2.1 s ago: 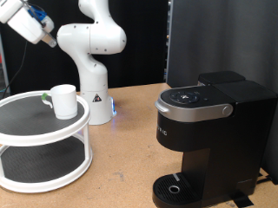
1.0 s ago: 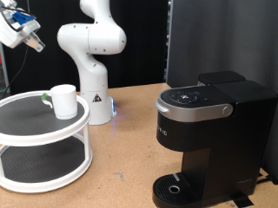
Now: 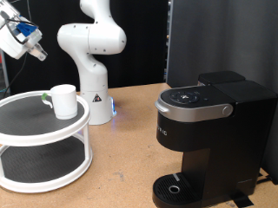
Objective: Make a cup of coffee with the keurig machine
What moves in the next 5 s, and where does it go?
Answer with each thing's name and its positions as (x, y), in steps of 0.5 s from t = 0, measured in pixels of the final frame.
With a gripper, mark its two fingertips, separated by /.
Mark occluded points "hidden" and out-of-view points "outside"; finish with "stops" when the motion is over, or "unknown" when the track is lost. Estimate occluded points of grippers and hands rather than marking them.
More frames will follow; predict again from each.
white mug: (63, 101) (63, 101) (63, 101) (63, 101) (63, 101) (63, 101) (63, 101) (63, 101) (63, 101) (66, 92) (70, 85)
gripper: (45, 58)/(45, 58) (45, 59)/(45, 59) (44, 65)/(44, 65) (43, 71)/(43, 71) (41, 78)/(43, 76) (37, 87)/(45, 78) (39, 96)/(48, 85) (45, 103)/(53, 91) (47, 104)/(55, 92) (50, 100)/(53, 95) (52, 96)/(53, 95)

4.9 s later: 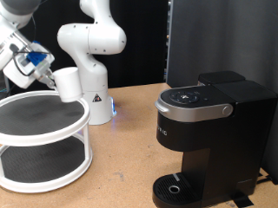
white mug: (67, 84) (79, 86) (90, 87) (102, 89) (112, 97) (119, 107) (120, 120) (124, 136) (125, 147) (127, 154) (131, 155)
gripper: (52, 97)/(52, 96) (55, 79)/(56, 78) (56, 68)/(57, 67) (74, 82)/(75, 81) (93, 90)/(94, 89) (104, 99)/(105, 98) (105, 104)/(106, 103) (108, 121)/(109, 120) (112, 135)/(112, 134) (113, 144)/(114, 142) (116, 149)/(117, 147)

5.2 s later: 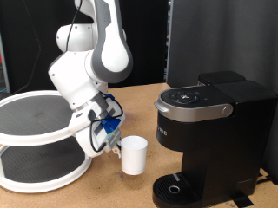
white mug: (132, 155) (140, 159) (149, 163) (161, 162) (168, 166) (168, 170) (169, 175) (169, 180) stops
gripper: (117, 150)/(118, 148) (122, 149)/(122, 148) (128, 153)/(128, 152) (138, 158)/(139, 156) (149, 156)/(149, 155) (154, 160)/(155, 158) (154, 165)/(155, 163) (156, 166)/(156, 165) (153, 171)/(157, 160) (143, 164)/(147, 147) (130, 149)/(135, 132)

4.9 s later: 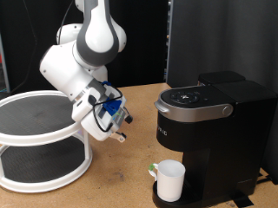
gripper: (131, 152)/(136, 136) (124, 134)/(130, 119) (128, 128)/(132, 112) (130, 113)/(135, 98) (132, 93)/(136, 79) (133, 91)/(137, 78) (136, 83)/(139, 71) (137, 75)/(139, 63) (144, 76)/(141, 66) (153, 77)/(146, 67) (163, 64)/(150, 57)

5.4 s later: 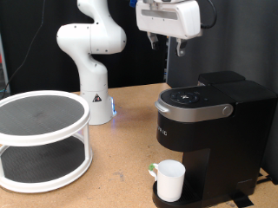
gripper: (175, 53)/(156, 47) (181, 55)/(160, 50) (191, 58)/(168, 53) (197, 61)/(175, 54) (201, 64)/(179, 56) (199, 68)/(177, 60) (193, 77)/(175, 69) (186, 82)/(180, 80) (183, 85)/(183, 85) (182, 93)/(182, 93) (184, 96)/(184, 96)

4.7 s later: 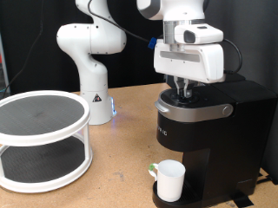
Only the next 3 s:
gripper: (182, 94)/(182, 94) (186, 97)/(186, 97) (189, 96)/(189, 95) (187, 96)/(187, 96) (182, 97)/(181, 97) stops

